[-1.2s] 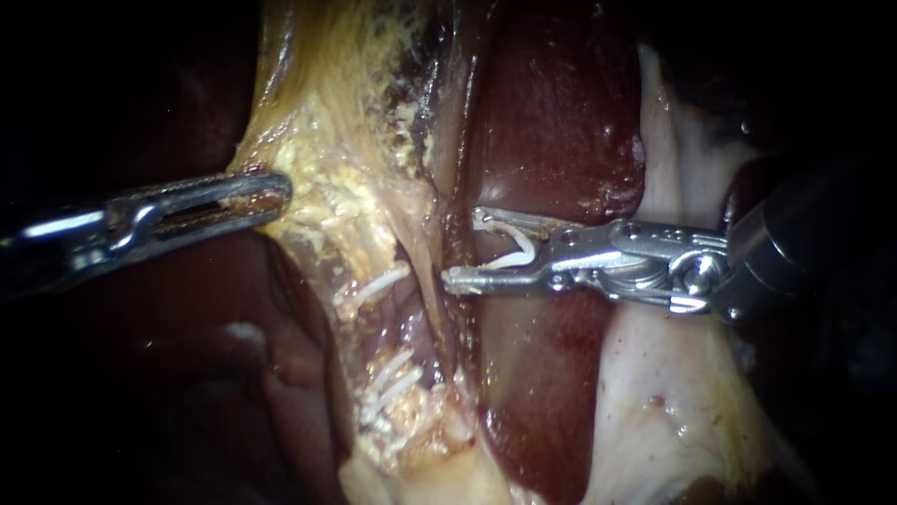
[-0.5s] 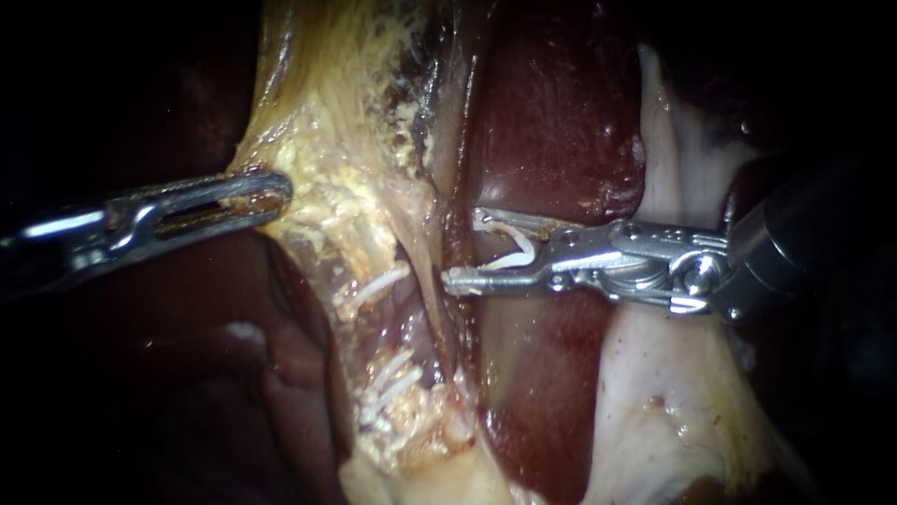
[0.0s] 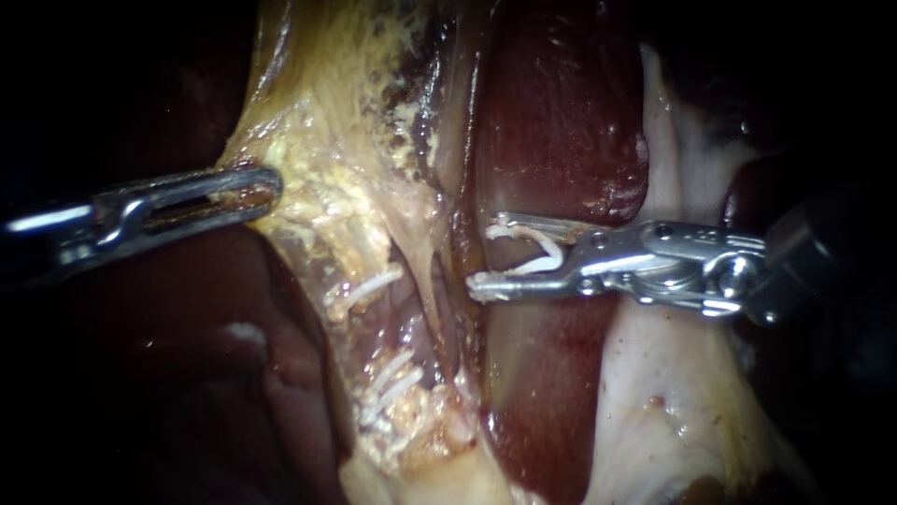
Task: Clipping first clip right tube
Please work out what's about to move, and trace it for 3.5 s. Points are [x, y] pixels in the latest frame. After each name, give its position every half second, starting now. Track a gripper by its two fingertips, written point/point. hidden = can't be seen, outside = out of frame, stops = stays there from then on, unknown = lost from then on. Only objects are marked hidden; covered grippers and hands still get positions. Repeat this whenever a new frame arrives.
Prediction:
white surgical clip: [524, 254] [504, 290] [483, 325] [473, 351] [470, 370] [457, 389] [440, 409] [429, 421]
left gripper: [279, 177]/[272, 202] [270, 171]/[263, 196] [260, 165]/[254, 190] stops
right gripper: [493, 220]/[469, 288] [472, 255]/[451, 324] [451, 289]/[432, 361] [437, 316]/[426, 389] [427, 339]/[429, 412] [413, 362]/[420, 434] [395, 386]/[404, 456] [384, 400]/[394, 469]

